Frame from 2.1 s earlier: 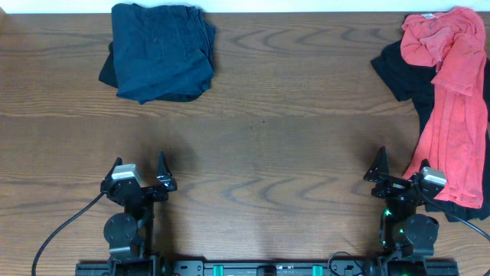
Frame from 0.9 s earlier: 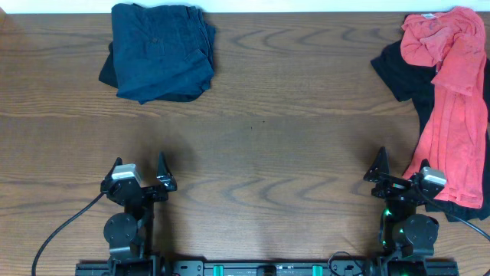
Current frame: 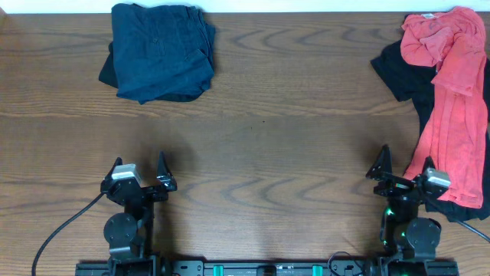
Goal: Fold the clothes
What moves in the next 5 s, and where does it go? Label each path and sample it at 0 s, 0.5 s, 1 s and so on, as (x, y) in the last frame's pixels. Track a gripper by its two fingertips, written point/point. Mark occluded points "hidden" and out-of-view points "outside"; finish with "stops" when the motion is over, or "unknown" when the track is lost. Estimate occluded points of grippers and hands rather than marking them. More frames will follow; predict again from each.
coral red t-shirt: (452, 107) (452, 107) (452, 107) (452, 107) (452, 107) (452, 107) (452, 107) (451, 107) (445, 107) (440, 107) (407, 111)
robot's left gripper: (120, 160)/(161, 155) (120, 160)/(162, 155) (122, 160)/(164, 156) (126, 121)/(169, 122) (167, 57)/(202, 61) (208, 73)/(237, 74) (210, 89)/(238, 87) (209, 89)/(238, 87) (208, 89)/(237, 87) (208, 89)/(236, 86) (168, 72)/(199, 68)
robot's right gripper: (388, 145)/(428, 156) (394, 139)/(435, 147) (390, 135)/(431, 142) (374, 95)/(419, 92) (363, 26)/(404, 21) (418, 20)/(461, 19) (465, 68)/outside (461, 81)/(481, 88) (468, 79)/(468, 79) (474, 36)/(474, 36) (361, 15)/(361, 15)

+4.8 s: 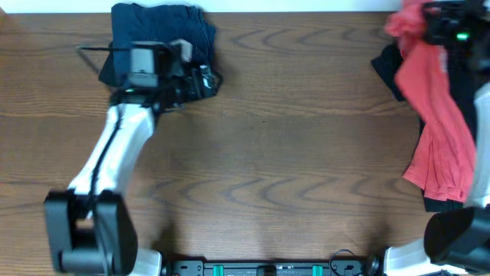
coral red t-shirt: (436, 107) (366, 119) (318, 139) (299, 160) (295, 180) (284, 158) (282, 153) stops
robot's left gripper: (191, 79)/(221, 76) (153, 80)/(186, 75) (136, 88)/(168, 79) (136, 89)/(169, 81) (138, 95)/(170, 85) (137, 92)/(169, 84) (175, 68)/(209, 71) (176, 73)/(209, 73) (181, 81)/(213, 79) (185, 85)/(217, 83) (185, 85)/(217, 83)
robot's right gripper: (419, 6)/(419, 6) (288, 42)/(288, 42) (249, 85)/(249, 85) (288, 131)/(288, 131) (293, 94)/(293, 94) (264, 32)/(270, 27) (286, 79)/(314, 61) (306, 145)/(327, 136) (301, 174)/(316, 169) (319, 163)/(319, 163) (305, 156)/(317, 153)

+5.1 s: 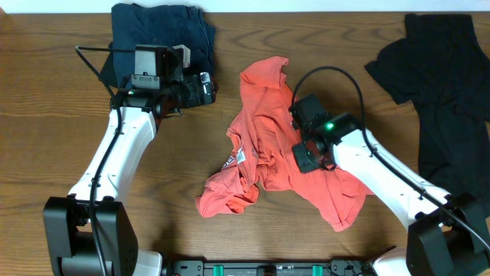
coral red t-shirt: (282, 153) (282, 153) (282, 143) (294, 134) (294, 134) (294, 134) (294, 134) (294, 134) (298, 130) stops
robot's left gripper: (185, 85)/(217, 83) (185, 88)/(216, 85) (185, 88)/(216, 85) (183, 88)/(214, 85) (181, 84)/(213, 81) (179, 79)/(211, 77) (177, 75)/(210, 73) (175, 75)/(208, 72) (180, 75)/(212, 73) (206, 71)/(239, 75) (245, 60)/(277, 70)
robot's right gripper: (304, 162)/(317, 158) (312, 168)/(312, 168) (336, 111)/(336, 111) (354, 77)/(390, 77) (358, 113)/(383, 112) (359, 129)/(384, 126) (357, 126)/(379, 122) (370, 116)/(370, 116) (394, 69)/(394, 69) (405, 71)/(405, 71) (403, 75)/(403, 75)

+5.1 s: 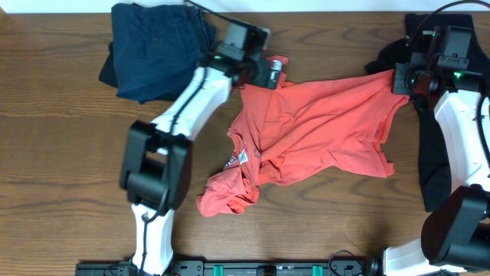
coral red t-shirt: (299, 130) (299, 130) (297, 126) (291, 114) (308, 99) (278, 92) (286, 139) (296, 128) (298, 125) stops
robot's left gripper: (251, 60)/(282, 70) (265, 73)/(285, 80) (271, 72)/(271, 72) outside outside (117, 14)/(118, 14) (47, 69)/(48, 69) (165, 5)/(166, 5) outside outside (236, 17)/(237, 17)
robot's right gripper: (403, 75)/(403, 75) (403, 76)/(403, 76) (403, 75)/(403, 75) (404, 72)/(404, 72) (442, 39)/(442, 39) (488, 53)/(488, 53) outside (466, 48)/(466, 48) (413, 36)/(413, 36) (396, 36)/(396, 36) (393, 50)/(393, 50)

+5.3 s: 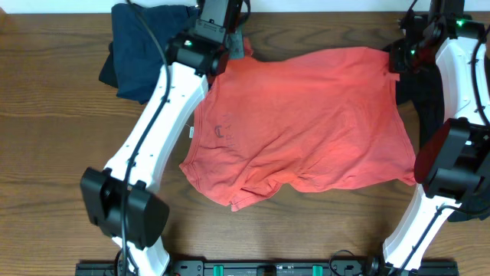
coral red t-shirt: (299, 125) (299, 135) (299, 138) (299, 139) (299, 139) (299, 139) (299, 139) (299, 139) (299, 139) (299, 137) (301, 133)
robot's left gripper: (220, 35)/(221, 35) (219, 96)/(220, 96) (217, 111)/(218, 111) (186, 114)/(219, 107) (182, 114)/(220, 104) (207, 124)/(248, 120) (215, 181)/(253, 178) (225, 213)/(256, 214) (232, 216)/(248, 216) (240, 198)/(242, 199) (254, 163)/(255, 163)
robot's right gripper: (393, 67)/(393, 67) (391, 79)/(391, 79) (389, 91)/(389, 91) (379, 97)/(398, 99) (384, 84)/(405, 87) (410, 79)/(442, 85) (390, 103)/(418, 109) (372, 116)/(391, 121) (372, 115)/(388, 119) (374, 107)/(386, 110) (372, 119)/(384, 123)

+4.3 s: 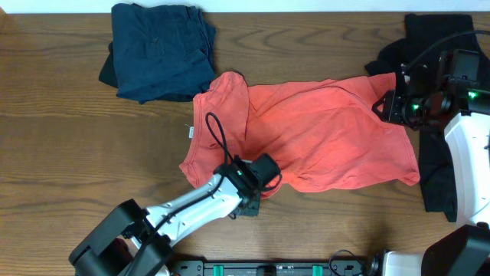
coral red t-shirt: (299, 139) (300, 135) (302, 132) (302, 132) (302, 131) (302, 131) (301, 130) (297, 132) (291, 135) (289, 133) (292, 129)
robot's left gripper: (238, 204)/(252, 206) (239, 200)/(240, 200) (240, 128)/(241, 128) (214, 113)/(214, 113) (200, 110)/(201, 109) (199, 110)/(200, 110) (198, 110)/(199, 110) (182, 116)/(183, 116) (177, 118)/(178, 118) (191, 87)/(192, 87) (199, 85)/(200, 85)
robot's right gripper: (374, 107)/(387, 110) (373, 109)/(385, 112) (372, 135)/(387, 140) (380, 169)/(396, 176) (410, 177)/(422, 187) (407, 175)/(419, 187) (403, 184)/(403, 184) (431, 152)/(431, 152) (445, 141)/(445, 141) (437, 100)/(437, 100) (403, 81)/(403, 81)

